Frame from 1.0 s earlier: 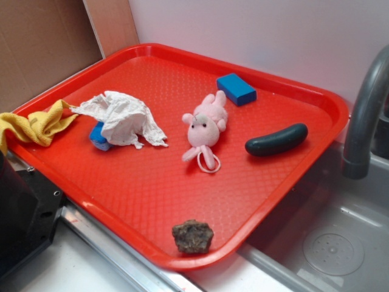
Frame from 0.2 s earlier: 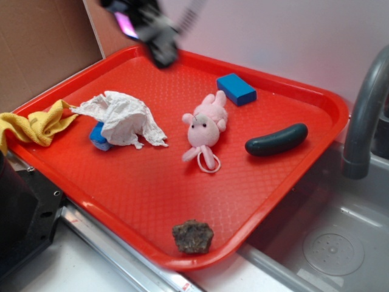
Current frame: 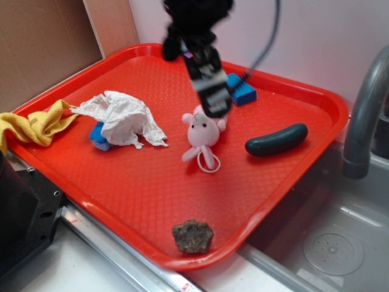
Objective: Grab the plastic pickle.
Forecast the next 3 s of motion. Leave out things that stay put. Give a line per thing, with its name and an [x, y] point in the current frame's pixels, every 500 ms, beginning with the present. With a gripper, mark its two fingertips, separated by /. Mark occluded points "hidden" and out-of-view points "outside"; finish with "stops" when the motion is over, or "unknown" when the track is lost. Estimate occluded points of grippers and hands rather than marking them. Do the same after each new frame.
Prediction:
dark green plastic pickle: [277, 141] [277, 141] [279, 141] [260, 129] [178, 89] hidden hidden
robot's right gripper: [206, 76]/[222, 105] [264, 117]/[280, 152] [273, 144]/[287, 176] [275, 149]/[283, 169] [180, 96]/[189, 114] [100, 7]/[115, 14] outside

